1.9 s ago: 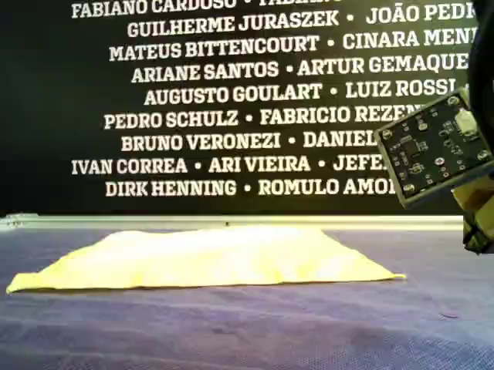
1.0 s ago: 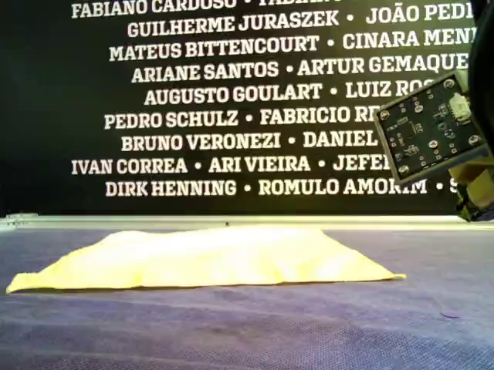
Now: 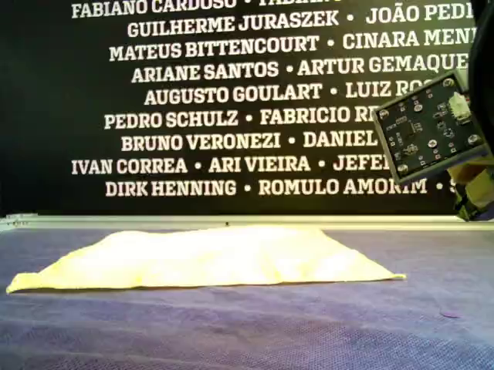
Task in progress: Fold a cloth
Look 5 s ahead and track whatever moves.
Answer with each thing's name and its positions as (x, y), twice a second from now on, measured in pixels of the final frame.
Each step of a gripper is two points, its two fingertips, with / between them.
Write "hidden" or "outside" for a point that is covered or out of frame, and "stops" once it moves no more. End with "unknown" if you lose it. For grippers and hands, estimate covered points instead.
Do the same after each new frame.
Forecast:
left gripper: outside outside outside outside (0, 299)/(5, 268) (26, 295)/(52, 262) (37, 293)/(69, 259) (36, 292)/(66, 258) (40, 285)/(68, 253) (46, 278)/(72, 246) (52, 271)/(76, 240)
right gripper: (465, 220)/(458, 211) (461, 197)/(453, 188) (453, 210)/(443, 192) (445, 224)/(433, 196) (438, 238)/(423, 200) (414, 272)/(400, 240) (401, 285)/(387, 255) (394, 285)/(381, 256) (380, 283)/(368, 254) (365, 279)/(353, 252) (350, 276)/(339, 251)

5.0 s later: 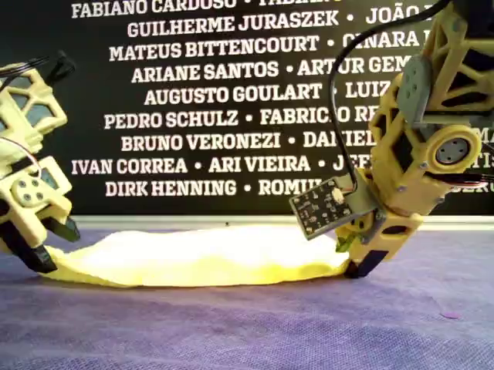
yellow cloth: (206, 257) (206, 257) (208, 258) (208, 258) (218, 242) (224, 239) (228, 236) (231, 235) (232, 236) (232, 237) (228, 243)
left gripper: (52, 271)/(76, 240) (53, 270)/(66, 250) (53, 270)/(61, 256) (27, 275)/(36, 260) (50, 245)/(58, 230) (95, 231)/(100, 219) (121, 216)/(125, 209) (132, 216)/(135, 209) (133, 221)/(138, 207) (132, 222)/(139, 201) (107, 224)/(116, 193)
right gripper: (350, 276)/(339, 251) (349, 276)/(342, 258) (351, 277)/(347, 263) (367, 268)/(362, 253) (358, 217)/(354, 207) (339, 205)/(336, 197) (326, 205)/(323, 198) (322, 207)/(319, 200) (324, 213)/(319, 202) (331, 215)/(322, 200) (352, 208)/(342, 190)

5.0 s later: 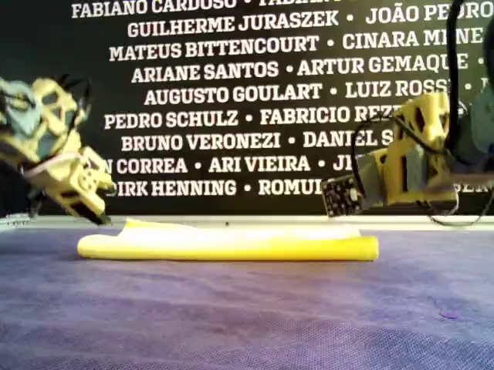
left gripper: (107, 224)/(116, 193) (69, 69)/(76, 40) outside outside outside outside outside outside (34, 254)/(51, 215) (88, 257)/(110, 224) (104, 257)/(126, 226)
right gripper: (352, 208)/(342, 190) (378, 91)/(367, 62) outside outside outside outside (427, 127)/(415, 92) (413, 183)/(401, 149) (385, 233)/(374, 202) (367, 255)/(357, 227) (360, 260)/(350, 234)

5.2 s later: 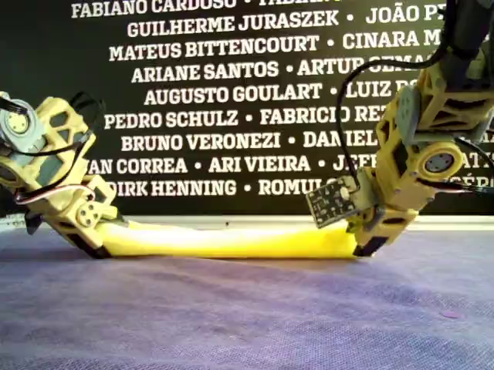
yellow cloth: (228, 240) (228, 240) (228, 241) (228, 242) (227, 246) (218, 248) (208, 260) (201, 262) (206, 271) stops
left gripper: (106, 257)/(127, 226) (107, 257)/(127, 226) (107, 257)/(122, 234) (107, 257)/(116, 242) (94, 257)/(102, 244) (62, 257)/(69, 244) (25, 265)/(33, 251) (9, 284)/(19, 266) outside outside outside
right gripper: (357, 255)/(348, 230) (357, 256)/(348, 231) (353, 257)/(347, 239) (349, 258)/(345, 246) (354, 261)/(351, 247) (362, 247)/(359, 230) (374, 266)/(370, 247) (378, 254)/(374, 234) (402, 233)/(386, 200) (404, 257)/(387, 220) (407, 282)/(387, 240)

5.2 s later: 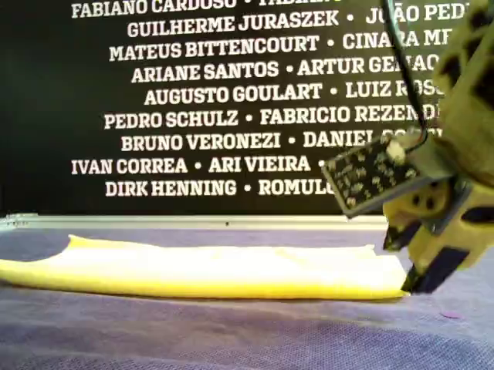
yellow cloth: (206, 271) (203, 270) (200, 269) (196, 266) (184, 260) (141, 244) (116, 246) (104, 259) stops
right gripper: (408, 291)/(387, 248) (396, 295)/(378, 258) (381, 290)/(367, 261) (353, 249)/(343, 231) (299, 211)/(294, 200) (140, 177)/(138, 170) (56, 196)/(56, 188) (24, 250)/(24, 239) (85, 237)/(82, 227) (170, 208)/(164, 199) (280, 140)/(270, 128)

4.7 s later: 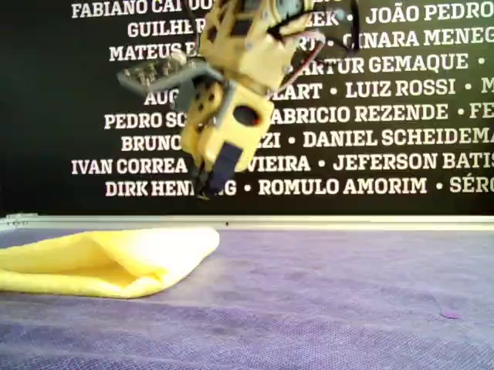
right gripper: (205, 197)/(196, 187) (330, 102)/(319, 88) (438, 51)/(428, 42) (444, 72)/(436, 62) (472, 117)/(464, 108) (491, 204)/(484, 195) (492, 245)/(491, 236) (492, 257)/(492, 248) stops

